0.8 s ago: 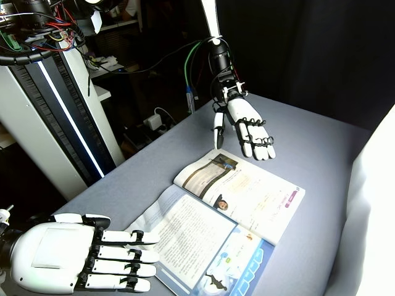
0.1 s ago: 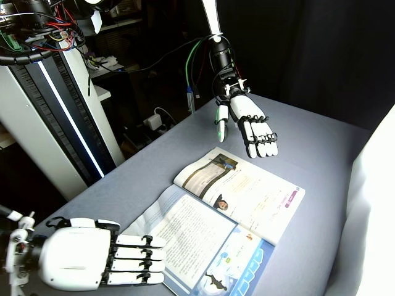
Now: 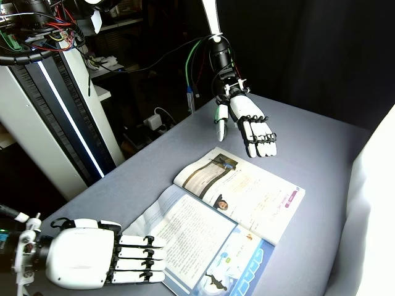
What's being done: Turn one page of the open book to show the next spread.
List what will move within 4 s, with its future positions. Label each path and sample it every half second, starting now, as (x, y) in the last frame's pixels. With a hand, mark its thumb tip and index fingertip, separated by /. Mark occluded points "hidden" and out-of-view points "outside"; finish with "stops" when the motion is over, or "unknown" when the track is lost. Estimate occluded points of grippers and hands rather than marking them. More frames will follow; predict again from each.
printed book page: (196, 246) (199, 243) (221, 224) (235, 206) (243, 195) (242, 194) stops
left white robot hand: (121, 227)/(165, 242) (130, 223)/(172, 241) (157, 203)/(200, 217) (172, 158)/(212, 154) (175, 134)/(216, 120) (159, 141)/(206, 128) (138, 166)/(190, 164) (130, 185)/(178, 200) (118, 199)/(162, 219)
right white robot hand: (221, 141)/(253, 157) (222, 141)/(253, 157) (219, 144)/(247, 161) (219, 145)/(247, 163) (223, 143)/(251, 160) (231, 135)/(261, 147) (234, 126)/(270, 129) (220, 126)/(266, 131) (217, 132)/(262, 133)

